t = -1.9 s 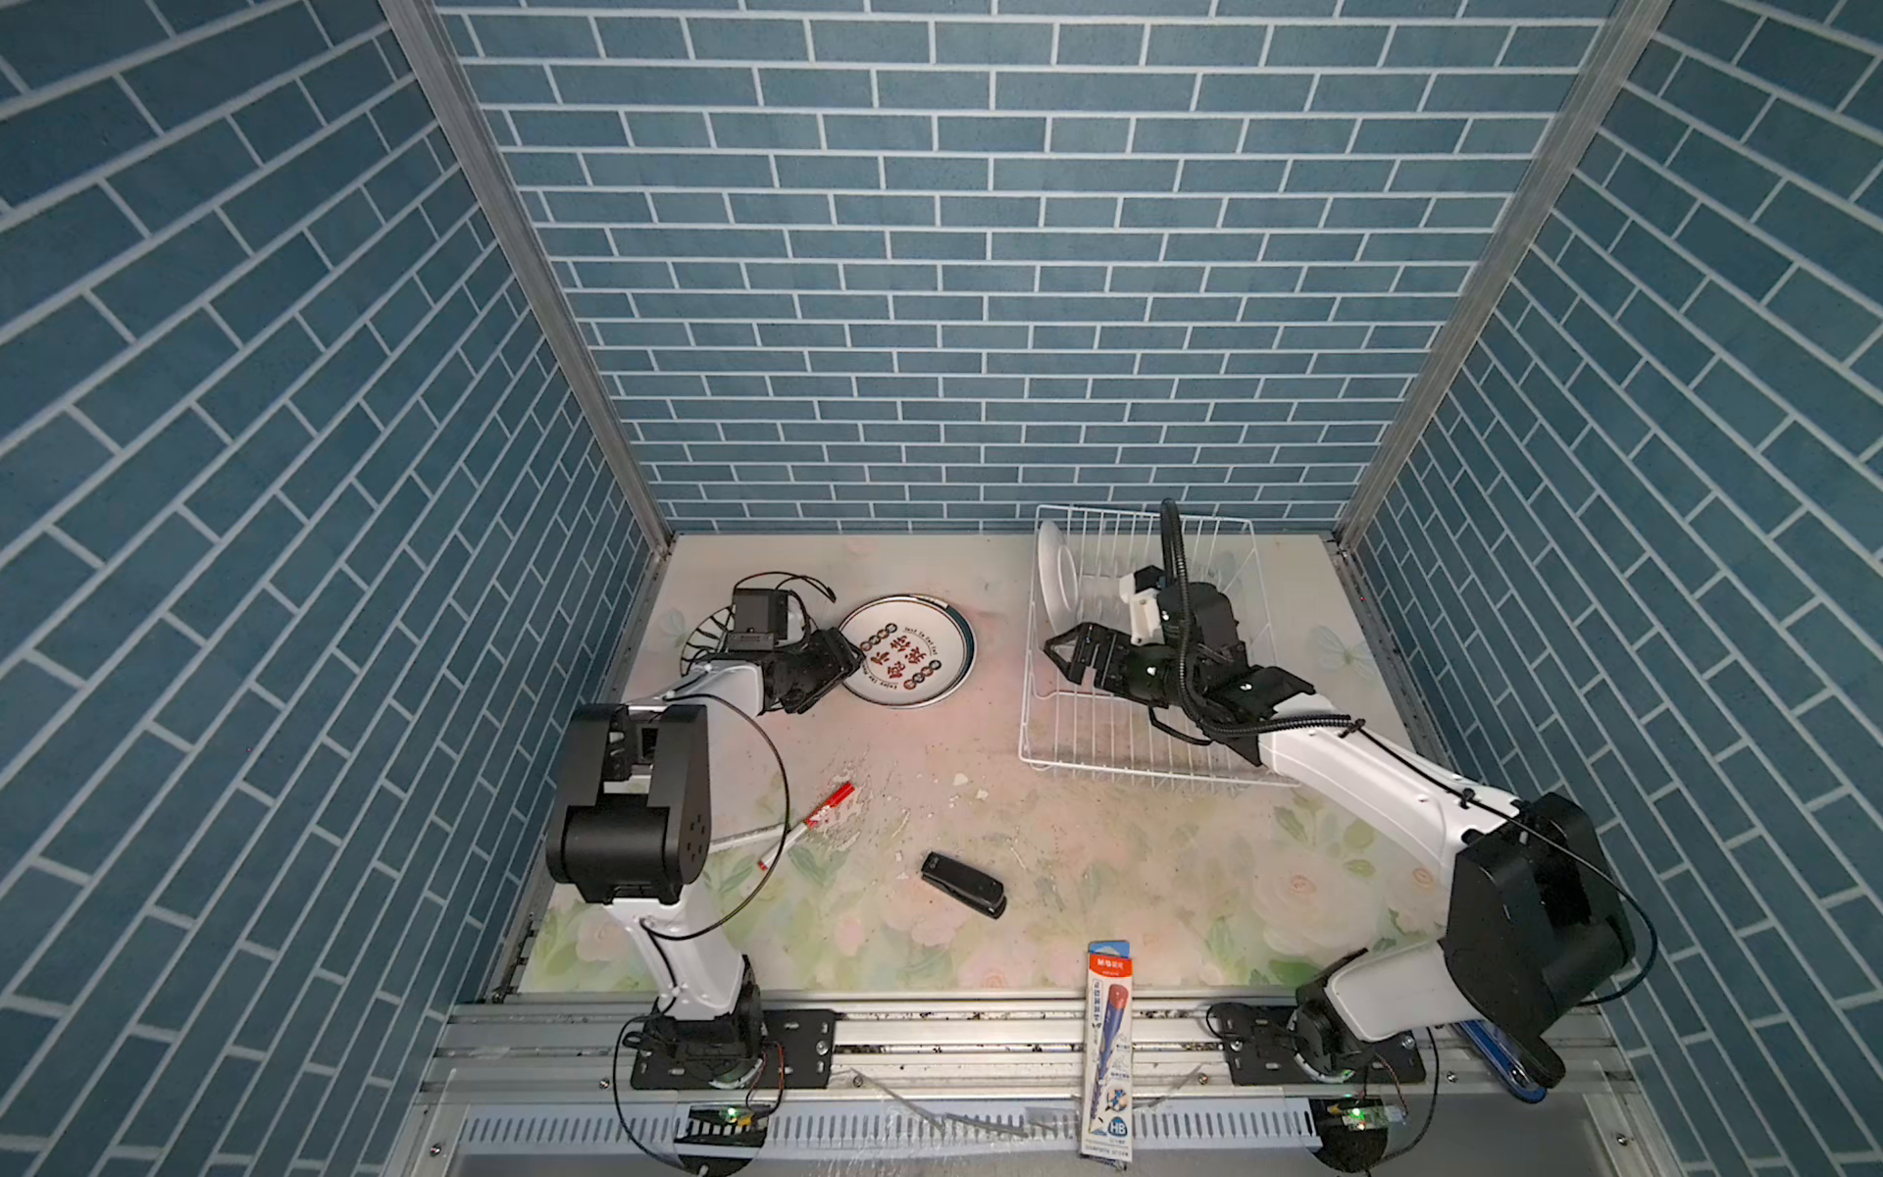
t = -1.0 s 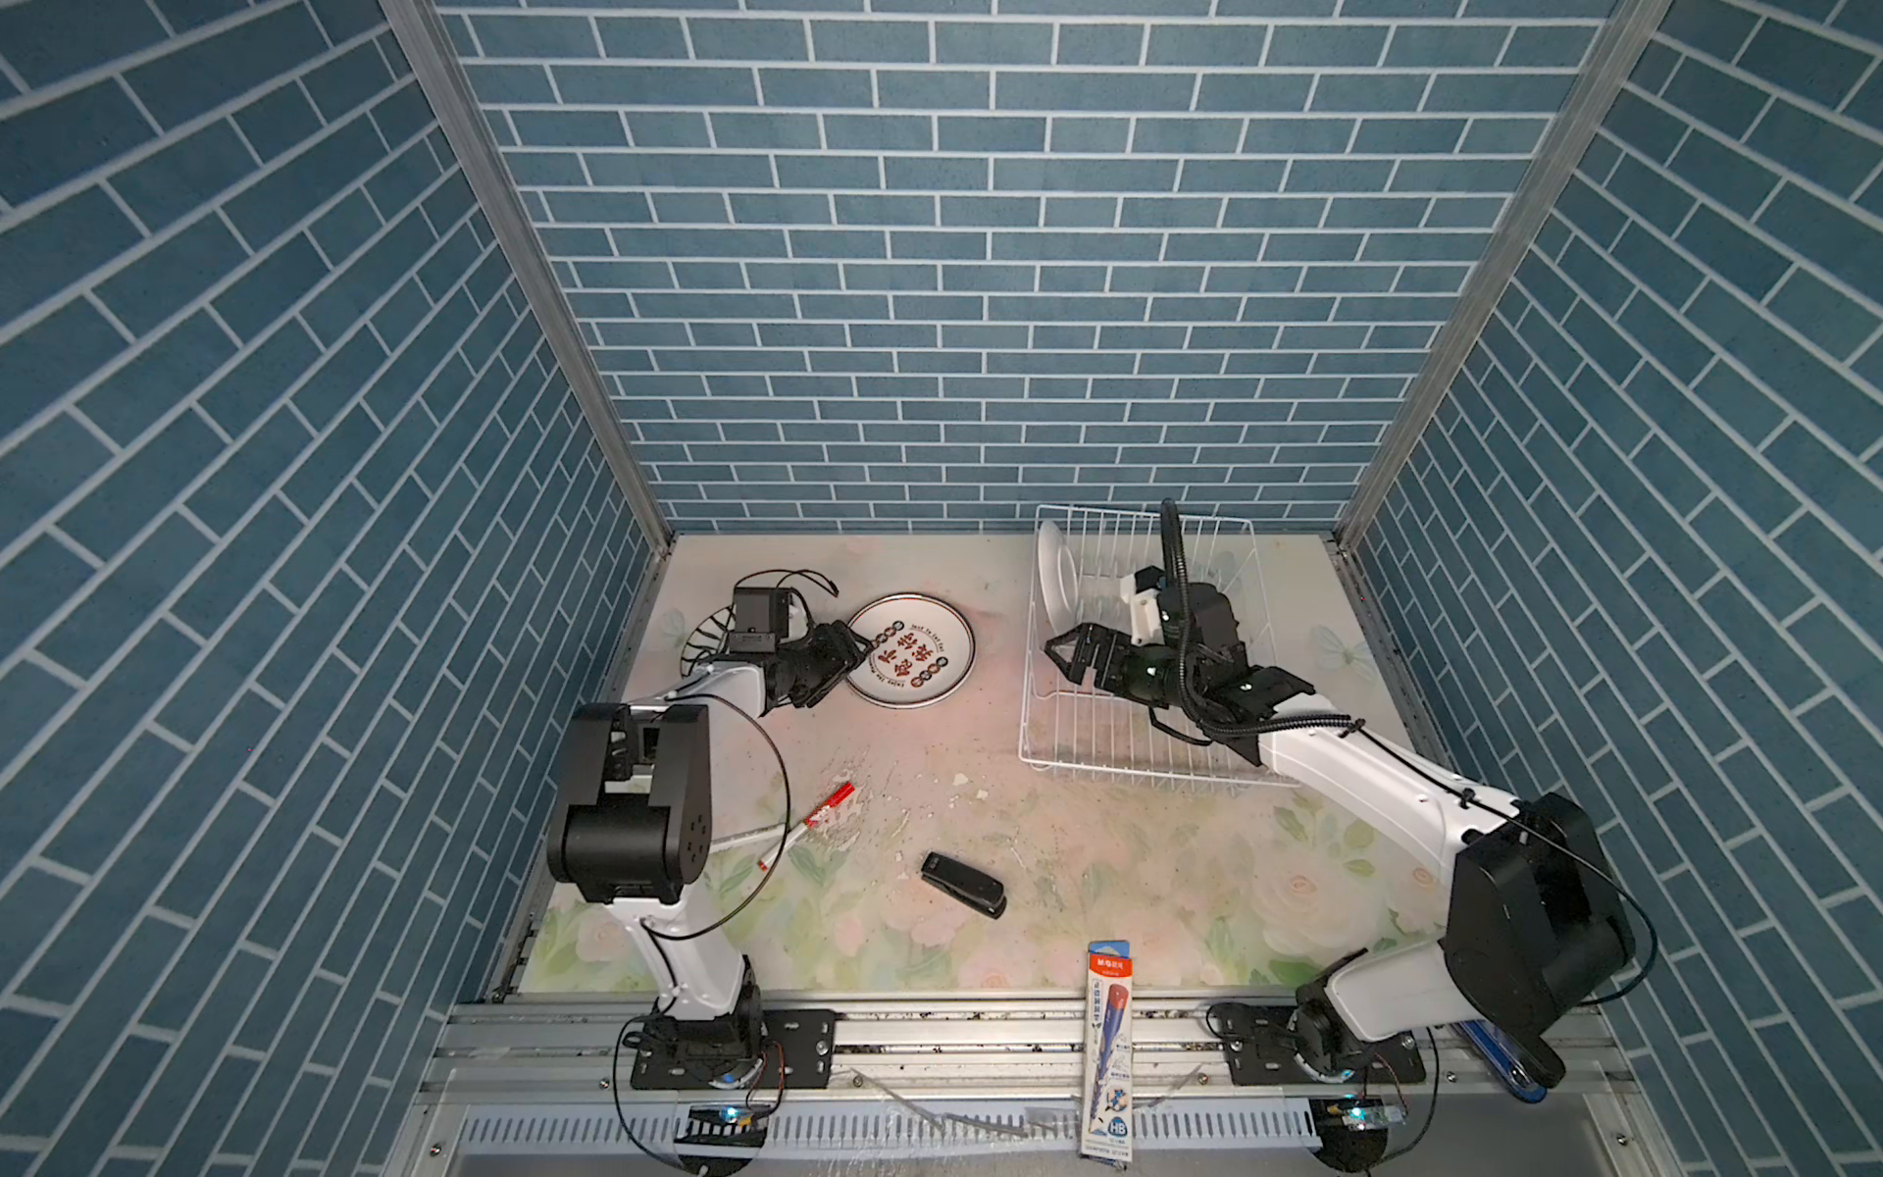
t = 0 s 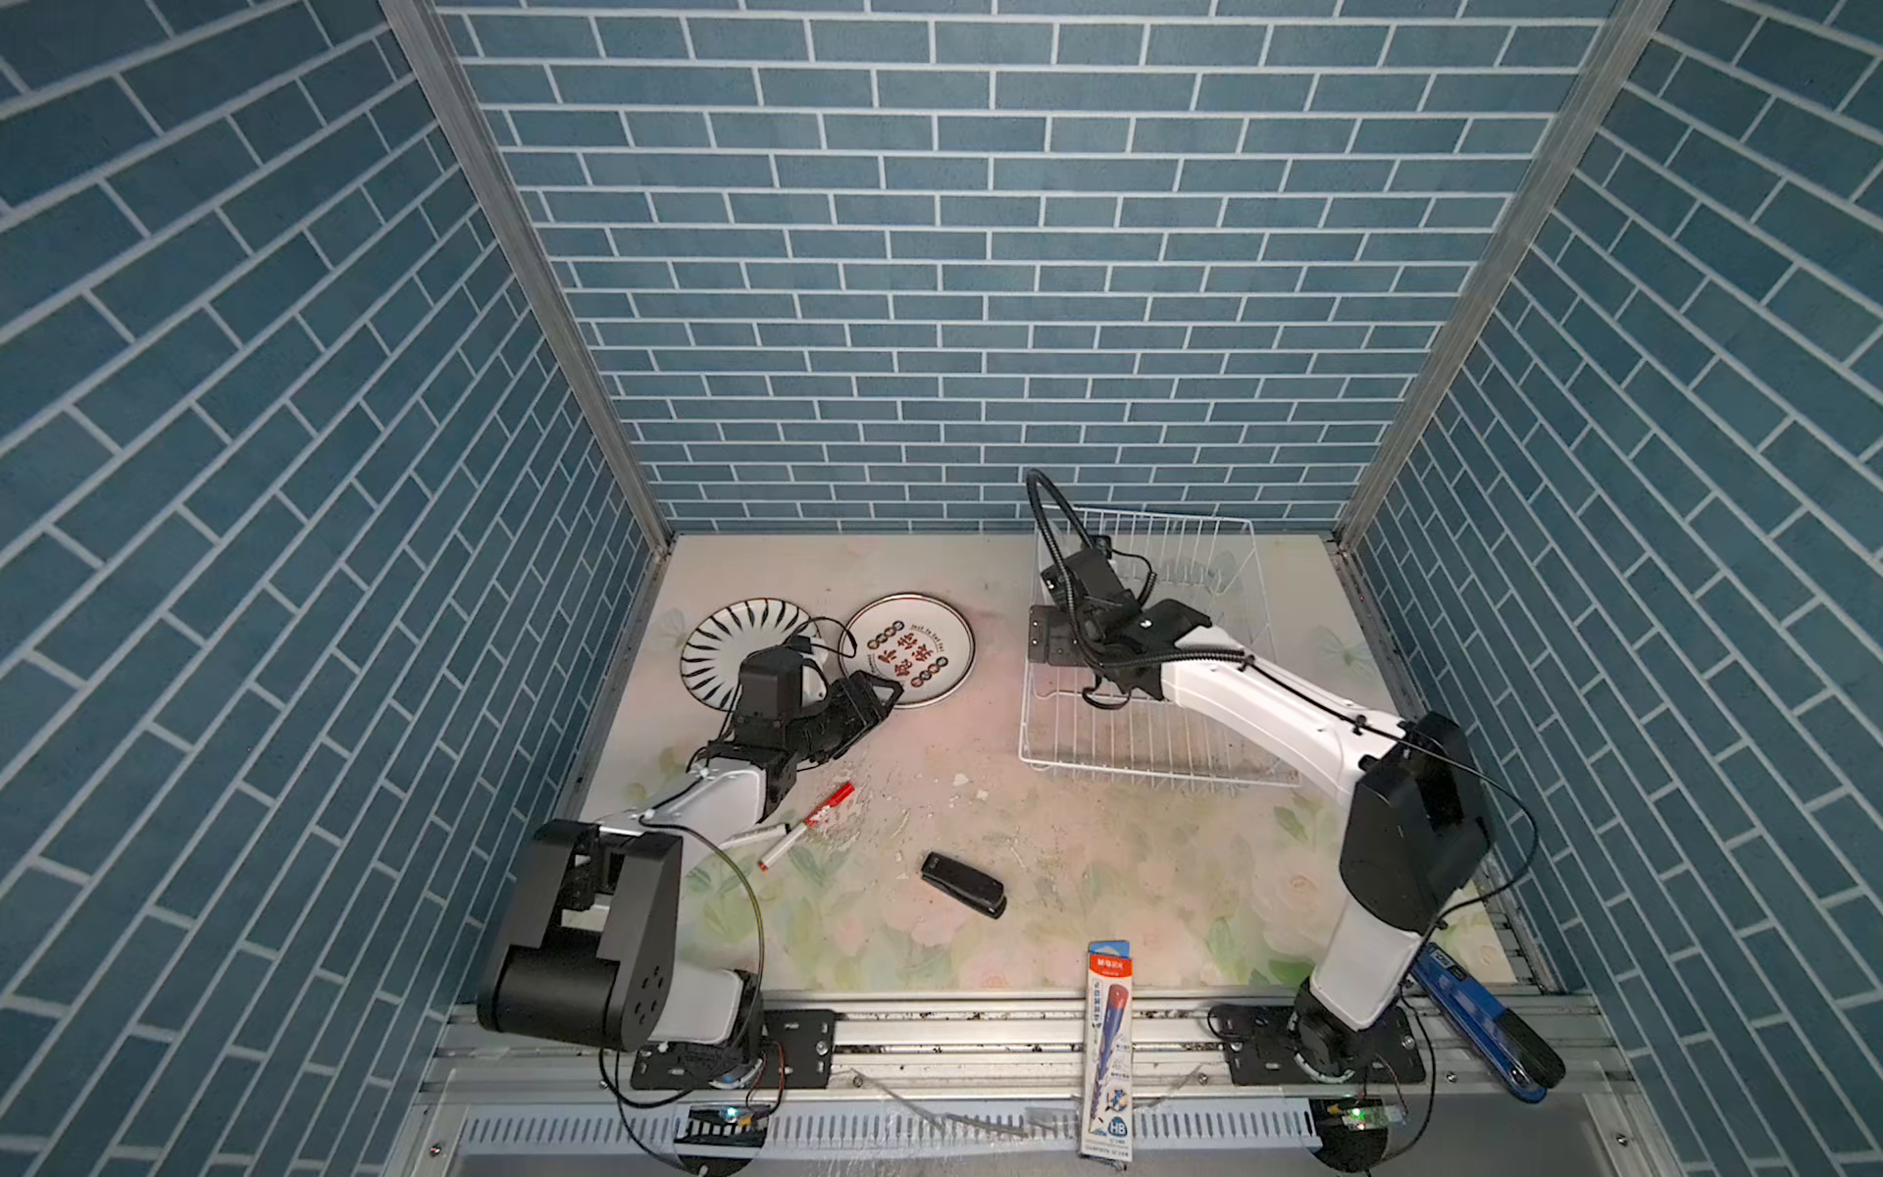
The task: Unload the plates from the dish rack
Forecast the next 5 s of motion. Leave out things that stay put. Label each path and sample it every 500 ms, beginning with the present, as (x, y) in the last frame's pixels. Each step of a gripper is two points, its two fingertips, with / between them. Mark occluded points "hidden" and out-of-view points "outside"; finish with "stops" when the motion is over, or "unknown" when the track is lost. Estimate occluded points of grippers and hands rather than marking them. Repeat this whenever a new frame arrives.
robot's left gripper: (873, 713)/(901, 688) (883, 741)/(910, 715) (888, 742)/(914, 716) stops
robot's right gripper: (1040, 629)/(1113, 630) (1022, 597)/(1092, 587) (1021, 600)/(1074, 582) (1022, 578)/(1062, 565) (1038, 573)/(1070, 563) (1044, 576)/(1071, 568) (1050, 576)/(1071, 570) stops

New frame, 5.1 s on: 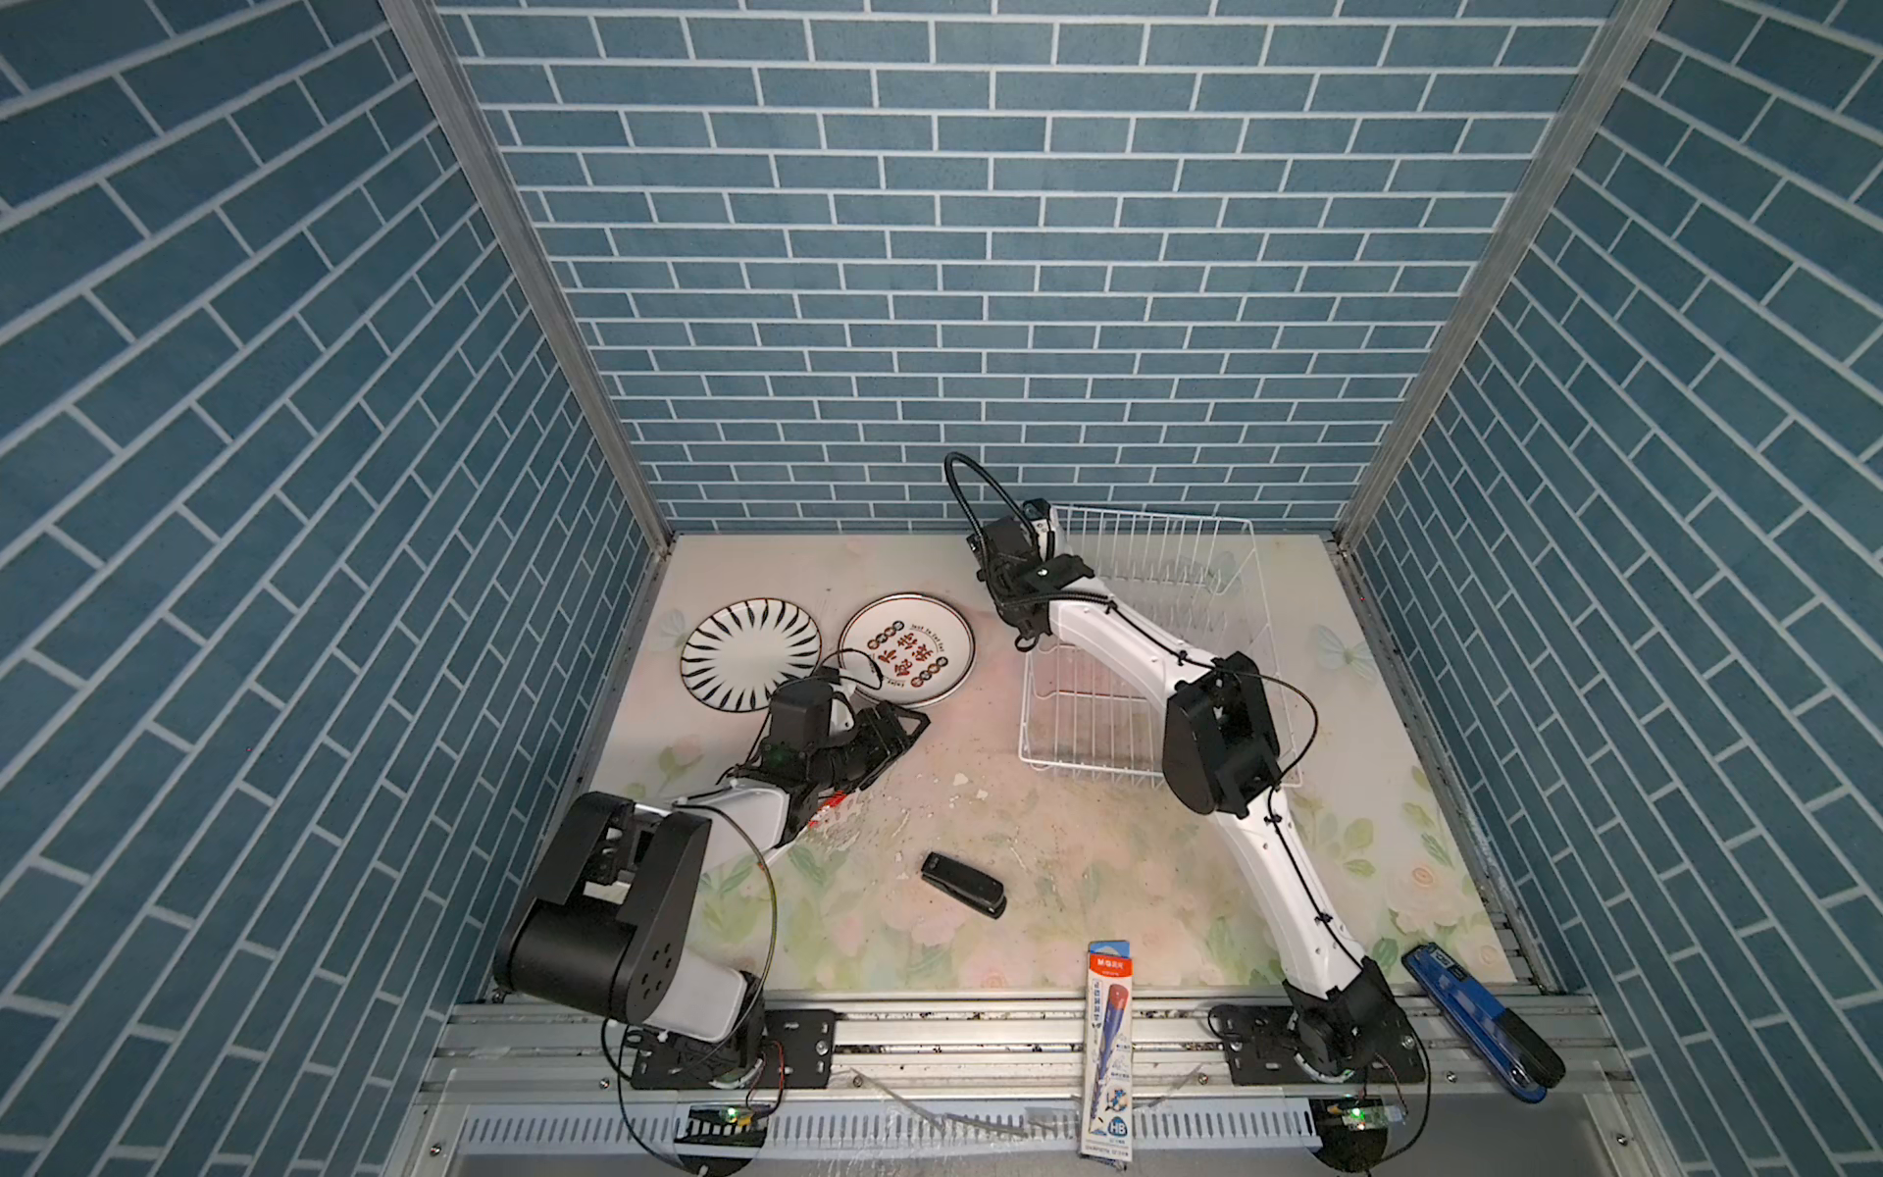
green-rimmed white plate: (1059, 580) (1059, 580) (1057, 574) (1056, 567) (1058, 559) (1064, 552) (1082, 560) (1081, 590) (1054, 612) (1022, 613) (989, 632)
robot's left gripper: (901, 746)/(928, 721) (901, 747)/(928, 721) (901, 746)/(928, 721) (901, 745)/(928, 720) (901, 745)/(928, 719) (904, 734)/(931, 709) (910, 719)/(936, 695) (909, 692)/(935, 667) (913, 667)/(934, 641) (930, 660)/(944, 632) (933, 659)/(946, 633)
robot's right gripper: (1062, 573)/(1069, 572) (1062, 573)/(1069, 572) (1064, 565)/(1071, 564) (1065, 557)/(1072, 556) (1061, 544)/(1068, 543) (1069, 533)/(1077, 533) (1108, 561)/(1116, 561) (1099, 597)/(1108, 598) (1075, 625)/(1081, 627) (1041, 629)/(1045, 632) (1005, 650)/(1007, 654)

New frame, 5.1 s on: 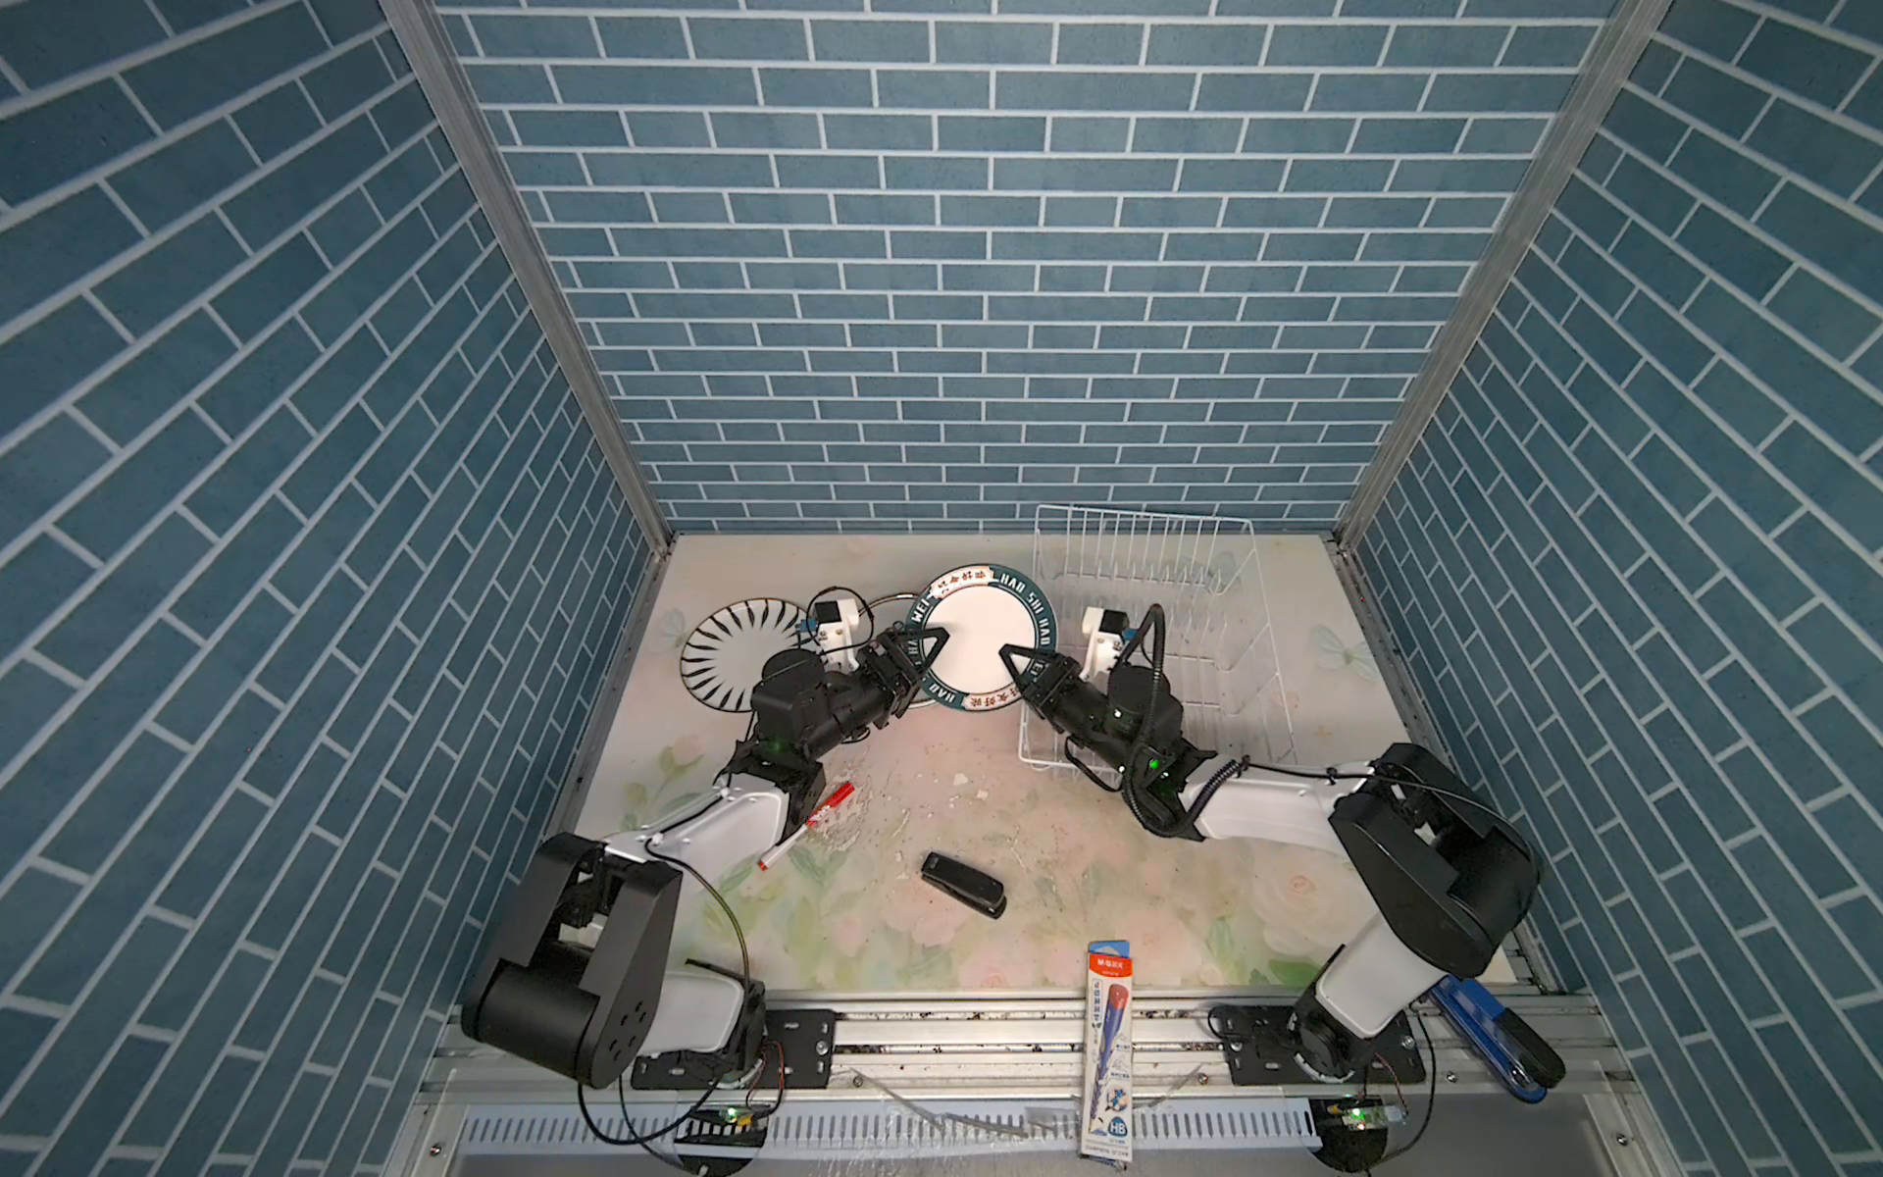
green-rimmed white plate: (983, 636) (976, 633) (974, 633) (974, 633) (974, 637) (972, 639) (961, 627) (937, 625) (912, 633) stops
robot's left gripper: (933, 659)/(946, 634) (937, 653)/(943, 641) (938, 650)/(940, 645) (939, 649)/(940, 646) (939, 653)/(940, 650) (938, 654)/(940, 652) (926, 641)/(927, 638) (900, 637)/(902, 634) (877, 642)/(879, 639) stops
robot's right gripper: (1002, 651)/(1004, 654) (998, 649)/(1000, 653) (997, 646)/(999, 649) (993, 639)/(997, 649) (989, 626)/(998, 654) (1000, 621)/(1010, 650) (1030, 616)/(1038, 647) (1045, 617)/(1061, 647) (1049, 638)/(1094, 653) stops

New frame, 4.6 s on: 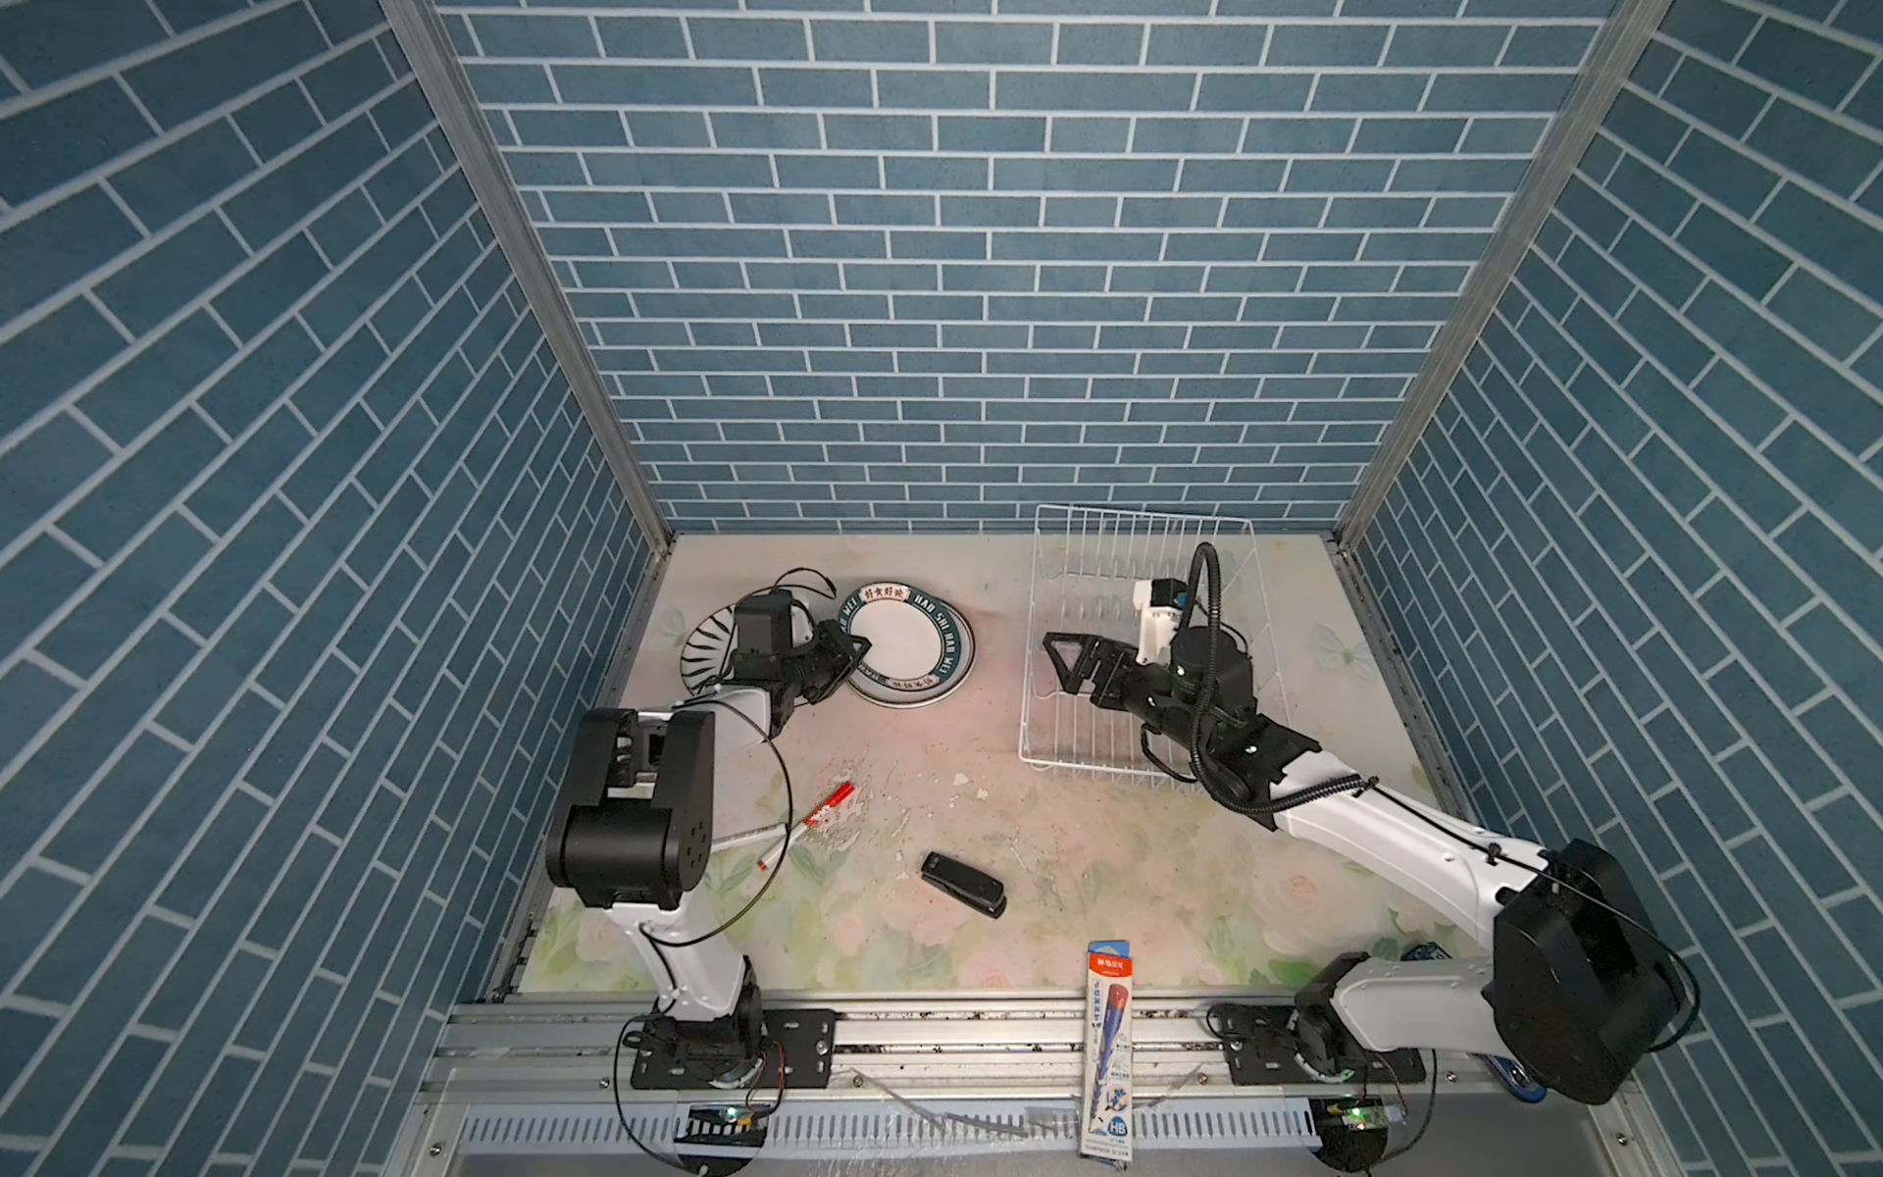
robot's left gripper: (866, 645)/(868, 642) (868, 640)/(870, 637) (868, 647)/(871, 644) (865, 652)/(871, 646) (855, 663)/(869, 650) (842, 665)/(868, 646) (841, 667)/(868, 648) (847, 668)/(874, 649) (846, 669)/(874, 650) (844, 662)/(873, 643) (885, 644)/(915, 629)

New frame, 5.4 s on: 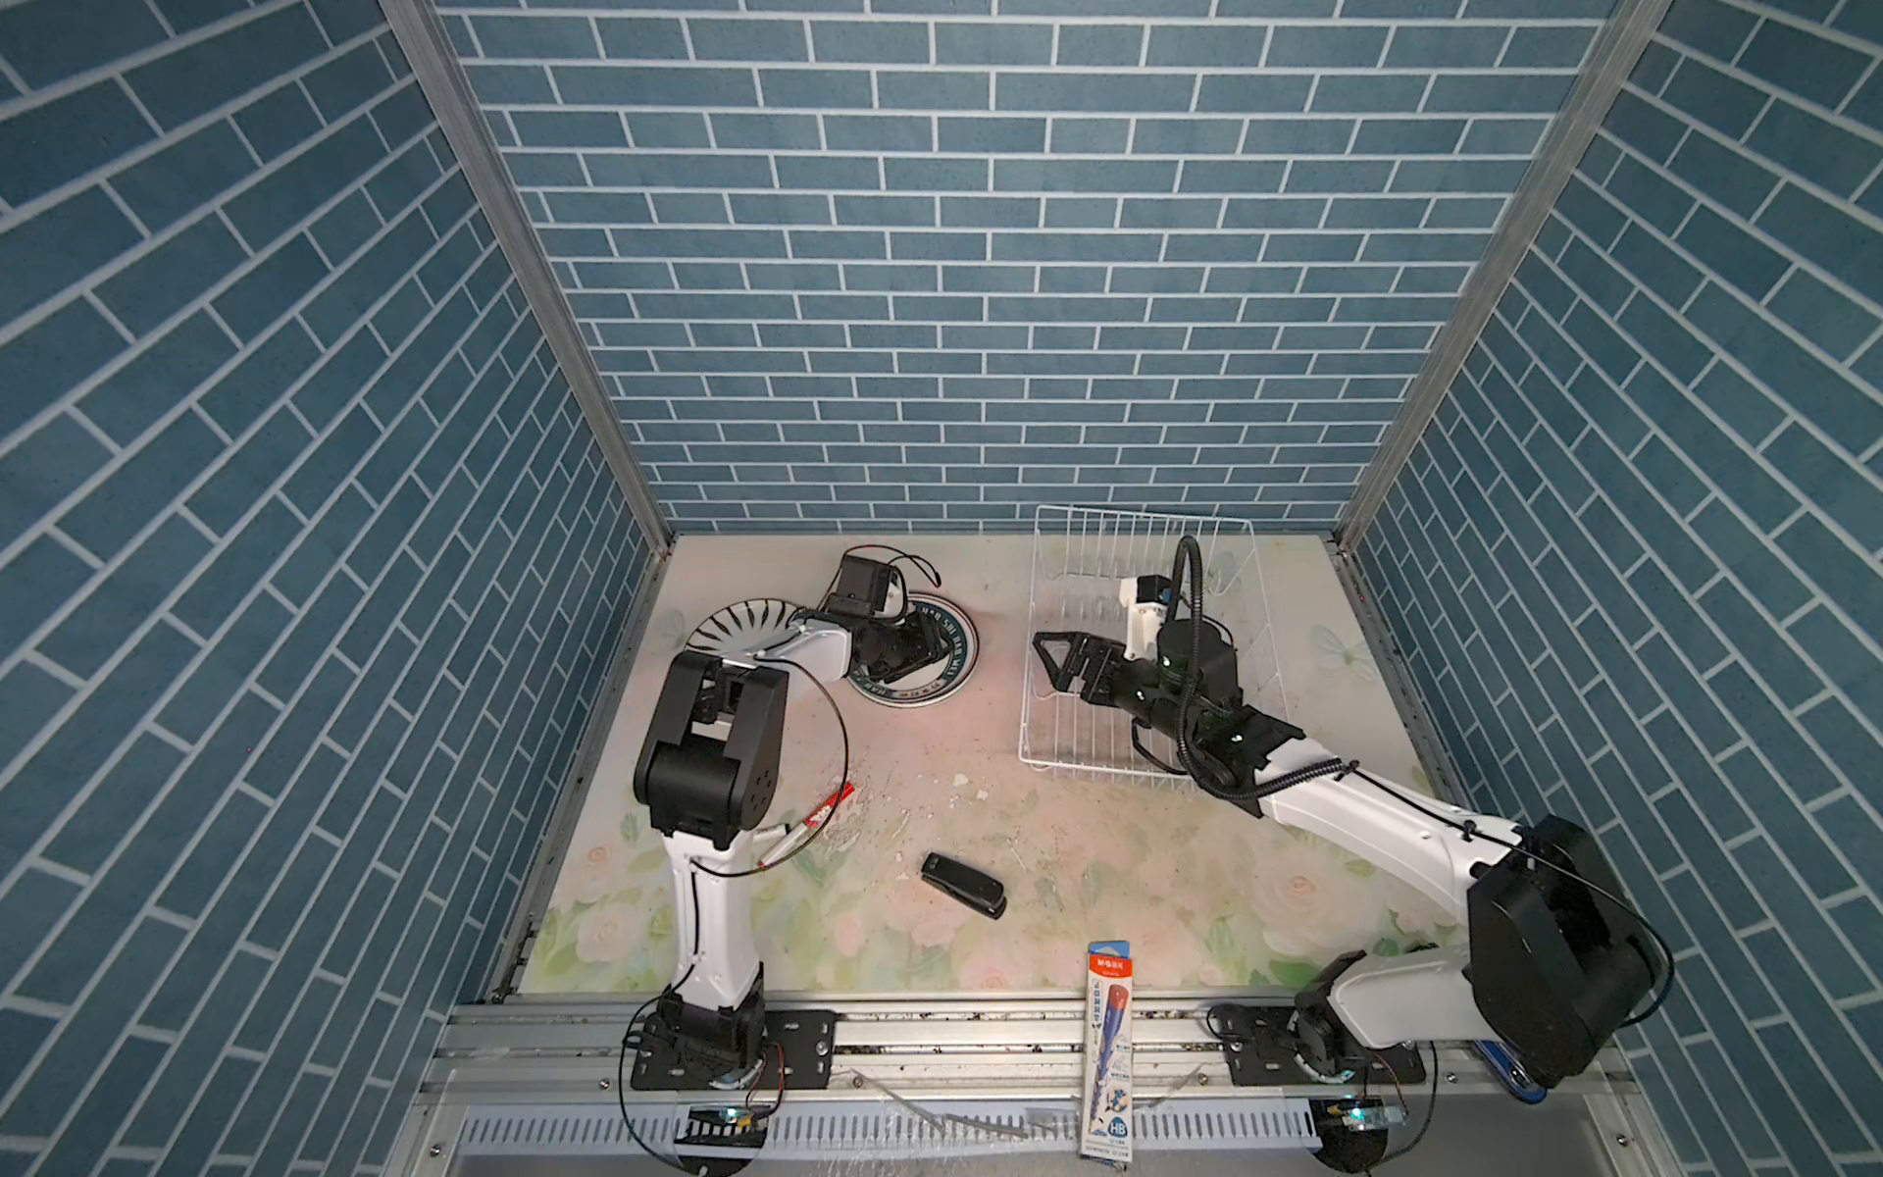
robot's left gripper: (924, 659)/(953, 645) (948, 651)/(975, 636) (955, 652)/(982, 636) (964, 650)/(990, 634) (942, 638)/(974, 623) (854, 633)/(916, 620) (779, 652)/(856, 654) (761, 662)/(840, 667) (743, 667)/(822, 669) (731, 680)/(810, 678) (730, 696)/(804, 696)
robot's right gripper: (1037, 638)/(1086, 649) (1035, 641)/(1085, 652) (1036, 637)/(1086, 649) (1036, 636)/(1086, 648) (1036, 637)/(1086, 648) (1099, 648)/(1160, 649) (1230, 697)/(1311, 701) (1253, 690)/(1334, 702) (1283, 679)/(1361, 698) (1284, 660)/(1360, 678) (1279, 656)/(1353, 673)

